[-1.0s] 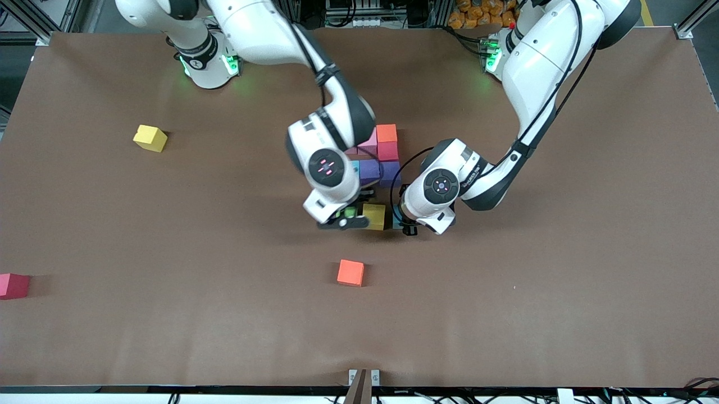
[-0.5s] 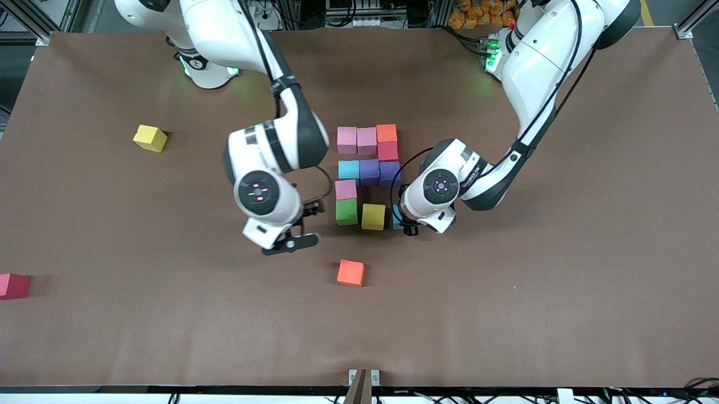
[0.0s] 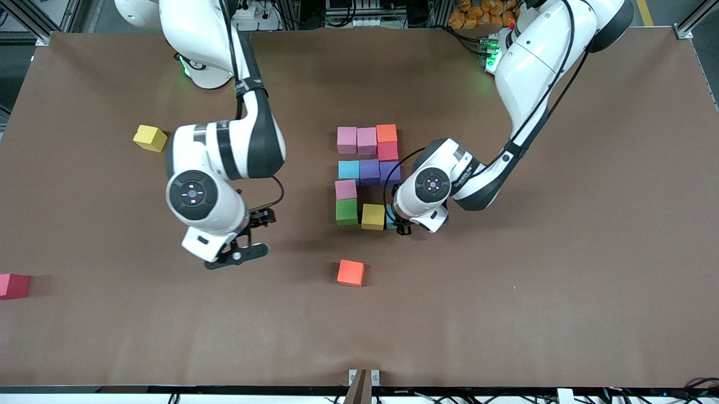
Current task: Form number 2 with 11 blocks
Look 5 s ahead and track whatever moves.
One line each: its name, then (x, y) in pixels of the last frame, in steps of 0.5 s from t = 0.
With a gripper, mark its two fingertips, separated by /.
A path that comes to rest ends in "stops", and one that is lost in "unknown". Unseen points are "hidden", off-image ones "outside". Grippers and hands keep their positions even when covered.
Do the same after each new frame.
robot's left gripper: (396, 223)/(393, 207) (389, 223)/(387, 206) (387, 223)/(384, 204) (391, 226)/(387, 197) (393, 223)/(390, 194) (399, 229)/(399, 198) (451, 254)/(455, 220) (521, 272)/(530, 238) (569, 238)/(595, 209) (570, 195)/(606, 174) (603, 155)/(645, 143)
robot's right gripper: (227, 233)/(264, 223) (182, 238)/(221, 227) (175, 238)/(215, 227) (175, 238)/(215, 227) (174, 234)/(214, 222) (157, 228)/(199, 217) (158, 221)/(201, 211) (108, 206)/(155, 197) (50, 182)/(103, 175) (37, 168)/(91, 162) (34, 162)/(89, 157)

